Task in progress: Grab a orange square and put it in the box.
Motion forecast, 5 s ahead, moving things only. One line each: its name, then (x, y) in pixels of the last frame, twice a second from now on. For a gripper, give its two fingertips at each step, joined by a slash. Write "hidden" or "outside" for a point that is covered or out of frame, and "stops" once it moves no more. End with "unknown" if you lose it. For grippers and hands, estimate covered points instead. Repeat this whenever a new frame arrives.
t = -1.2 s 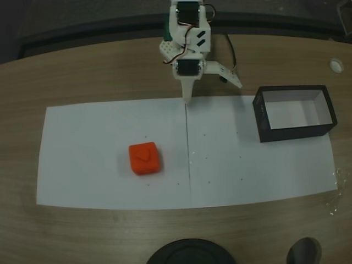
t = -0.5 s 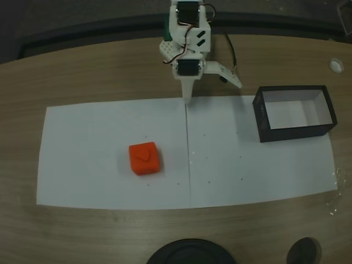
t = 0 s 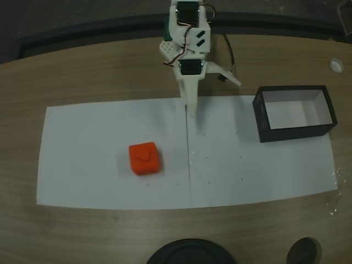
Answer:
orange cube: (145, 158) (145, 158) (145, 158) (145, 159) (149, 159) (184, 145) (245, 109) (311, 68) (308, 96) (304, 110) (297, 112)
gripper: (185, 108)/(190, 119) (160, 90)/(157, 84) (156, 127)/(148, 151) (149, 150)/(140, 178) (145, 155)/(137, 179) (166, 146)/(163, 164) (296, 45)/(315, 46) (312, 72)/(328, 72) (312, 95)/(327, 97) (311, 95)/(340, 100) (269, 114)/(269, 114)

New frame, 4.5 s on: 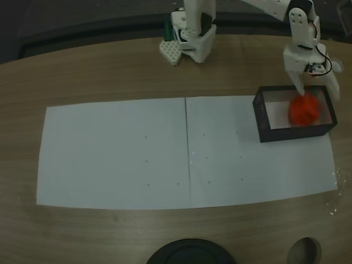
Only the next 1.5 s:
orange cube: (304, 110) (297, 112) (291, 114) (285, 115)
gripper: (311, 95)/(340, 100) (269, 114)/(269, 114) (205, 50)/(205, 50) (201, 60)/(201, 60)

